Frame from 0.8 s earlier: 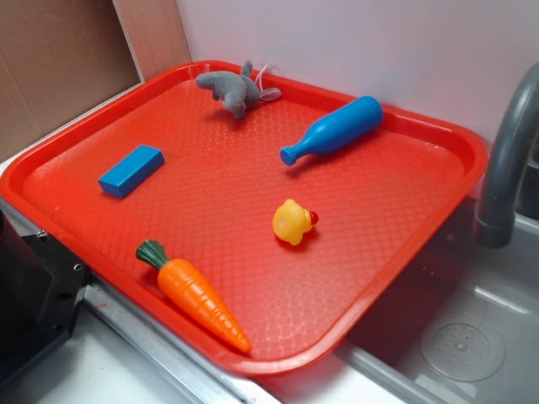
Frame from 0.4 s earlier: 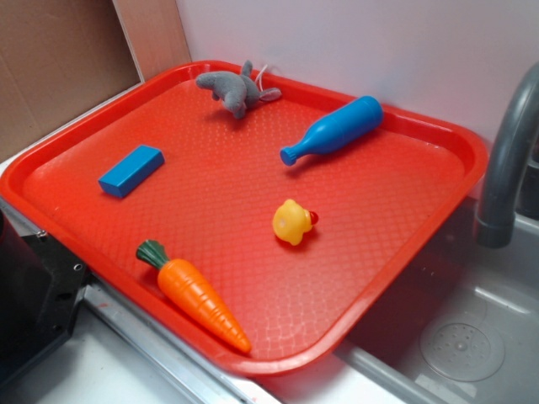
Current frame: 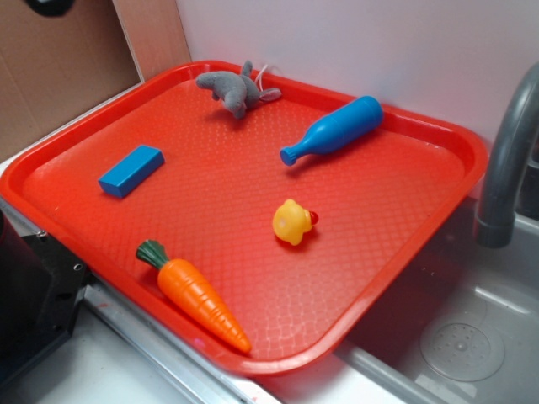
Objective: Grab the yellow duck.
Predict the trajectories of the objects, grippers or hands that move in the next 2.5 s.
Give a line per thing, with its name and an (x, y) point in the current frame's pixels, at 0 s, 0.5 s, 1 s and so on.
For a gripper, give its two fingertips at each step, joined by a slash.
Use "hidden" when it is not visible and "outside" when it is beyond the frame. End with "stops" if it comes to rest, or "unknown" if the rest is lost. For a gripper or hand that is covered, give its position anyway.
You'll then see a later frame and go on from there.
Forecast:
yellow rubber duck: (294, 222) (294, 222) (294, 222) (294, 222) (297, 224) (285, 213)
robot's right gripper: outside/(76, 8) (165, 40)/(182, 71) (248, 113)/(270, 154) (283, 172)/(308, 218) (292, 212)/(311, 255) (294, 211)/(312, 242)

